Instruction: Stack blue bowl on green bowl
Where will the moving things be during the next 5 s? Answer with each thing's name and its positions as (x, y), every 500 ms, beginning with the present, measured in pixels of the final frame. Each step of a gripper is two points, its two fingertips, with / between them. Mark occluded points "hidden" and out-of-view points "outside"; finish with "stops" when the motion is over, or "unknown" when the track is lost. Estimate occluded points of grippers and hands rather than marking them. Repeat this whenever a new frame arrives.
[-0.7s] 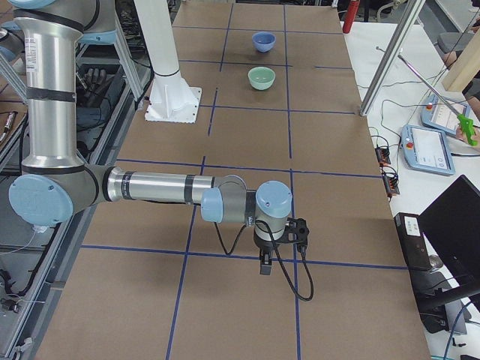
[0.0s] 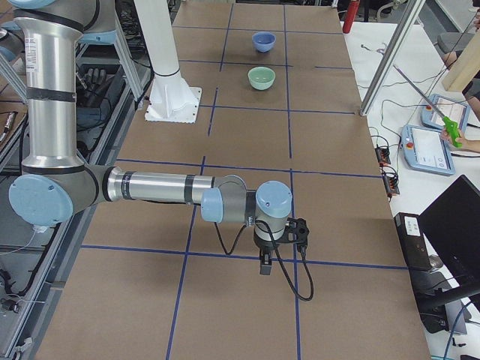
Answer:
blue bowl: (263, 42) (263, 42) (263, 42) (262, 41) (261, 40) (259, 39) (261, 40) (263, 41) (265, 43) (264, 57) (262, 67)
left gripper: outside outside (265, 29)/(265, 25) (264, 29)/(264, 27) (261, 31)/(261, 28) (259, 33)/(259, 30) (261, 34)/(261, 32) (263, 35)/(263, 33) (265, 37)/(265, 35) (263, 51)/(263, 49) (261, 60)/(261, 57)

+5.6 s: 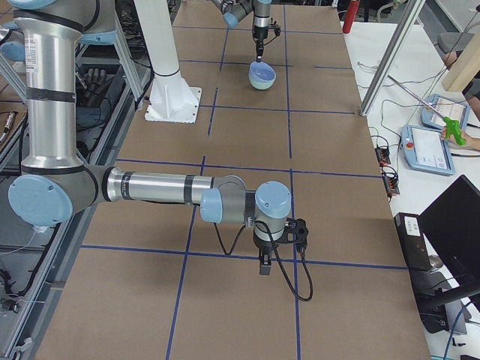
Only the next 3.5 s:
left gripper: (259, 62)/(259, 58) (261, 60)/(261, 56) (276, 38)/(276, 35) outside outside outside outside outside

